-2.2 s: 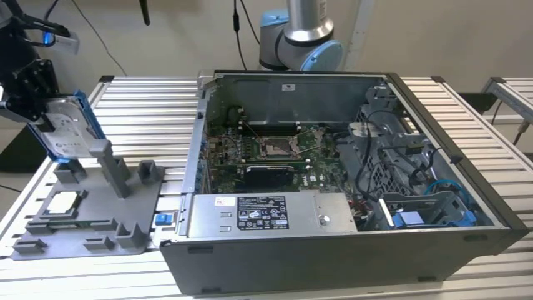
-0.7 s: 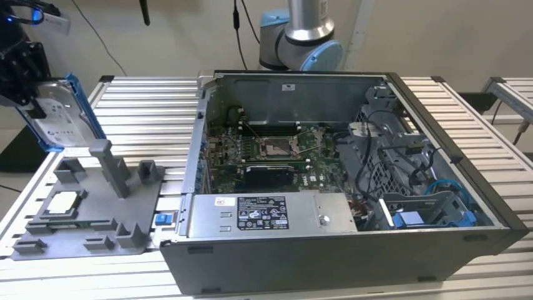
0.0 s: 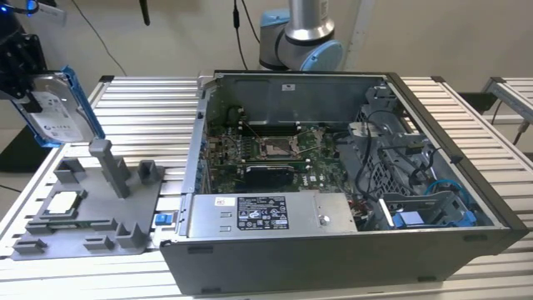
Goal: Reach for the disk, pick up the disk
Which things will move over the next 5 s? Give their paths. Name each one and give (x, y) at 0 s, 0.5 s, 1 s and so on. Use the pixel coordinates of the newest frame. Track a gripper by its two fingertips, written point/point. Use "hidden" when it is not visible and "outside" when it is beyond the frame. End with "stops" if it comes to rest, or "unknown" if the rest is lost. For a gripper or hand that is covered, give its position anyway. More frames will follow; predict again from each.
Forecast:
hard disk in blue caddy: (58, 109) (55, 104) (52, 100) (49, 94) (46, 89) (44, 84) (40, 77) (37, 71) (34, 64) (30, 56) (26, 48)
gripper: (41, 108)/(41, 108) (38, 104)/(38, 104) (36, 99)/(36, 99) (32, 95)/(32, 95) (29, 89)/(29, 89) (25, 83)/(25, 83) (21, 77)/(21, 77) (17, 70)/(17, 70) (12, 64)/(12, 64) (8, 56)/(8, 56) (1, 47)/(1, 47)

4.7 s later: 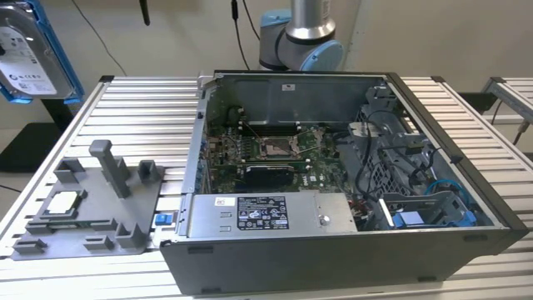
hard disk in blue caddy: (28, 52) (24, 44) (20, 38) (18, 33) (16, 29) (15, 26) (17, 26) (22, 26) (30, 26) (38, 26) (45, 26)
gripper: (5, 53)/(5, 53) outside outside outside outside outside outside outside (3, 21)/(3, 21) (12, 21)/(12, 21) (20, 21)/(20, 21)

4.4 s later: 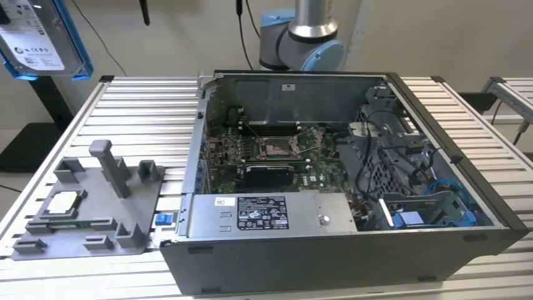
hard disk in blue caddy: (37, 26) (43, 26) (50, 26) (57, 26) (62, 26) (68, 26) (73, 26) (78, 26) (82, 26) (87, 26) (92, 26)
gripper: (10, 21)/(10, 21) (19, 21)/(19, 21) (26, 21)/(26, 21) (32, 21)/(32, 21) (38, 21)/(38, 21) (44, 22)/(44, 22) (50, 22)/(50, 22) (55, 22)/(55, 22) (60, 22)/(60, 22) (66, 22)/(66, 22) (71, 22)/(71, 22)

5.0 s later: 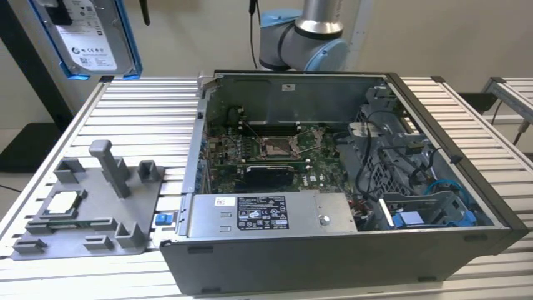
hard disk in blue caddy: (92, 26) (99, 26) (106, 26) (113, 26) (118, 26) (124, 26) (131, 26) (136, 26) (140, 25) (145, 25) (150, 25)
gripper: (71, 22)/(71, 22) (81, 22)/(81, 22) (87, 22)/(87, 22) (92, 22)/(92, 22) (98, 22)/(98, 22) (104, 22)/(104, 22) (110, 22)/(110, 22) (115, 22)/(115, 22) (121, 22)/(121, 22) (126, 22)/(126, 22) (131, 22)/(131, 22)

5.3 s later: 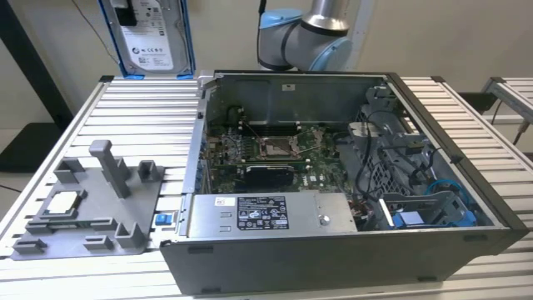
hard disk in blue caddy: (152, 25) (157, 25) (162, 25) (167, 25) (174, 25) (180, 25) (185, 25) (190, 25) (196, 25) (201, 25) (207, 24)
gripper: (134, 22)/(134, 22) (139, 22)/(139, 22) (145, 22)/(145, 22) (150, 22)/(150, 22) (157, 23)/(157, 23) (164, 23)/(164, 23) (169, 23)/(169, 23) (175, 23)/(175, 23) (180, 23)/(180, 23) (186, 23)/(186, 23) (192, 23)/(192, 23)

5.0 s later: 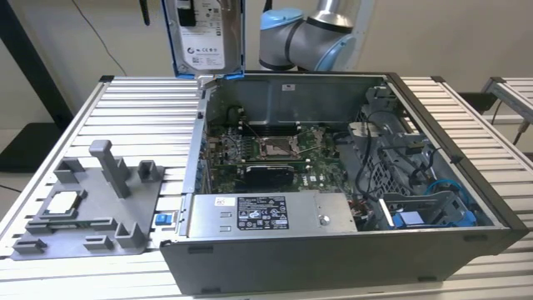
hard disk in blue caddy: (207, 24) (214, 24) (220, 24) (226, 24) (234, 24) (244, 24) (255, 24) (266, 24) (277, 24) (288, 24) (297, 24)
gripper: (192, 23)/(192, 23) (198, 23)/(198, 23) (204, 23)/(204, 23) (211, 23)/(211, 23) (218, 23)/(218, 23) (229, 23)/(229, 23) (240, 23)/(240, 23) (251, 24)/(251, 24) (262, 24)/(262, 24) (273, 24)/(273, 24) (283, 24)/(283, 24)

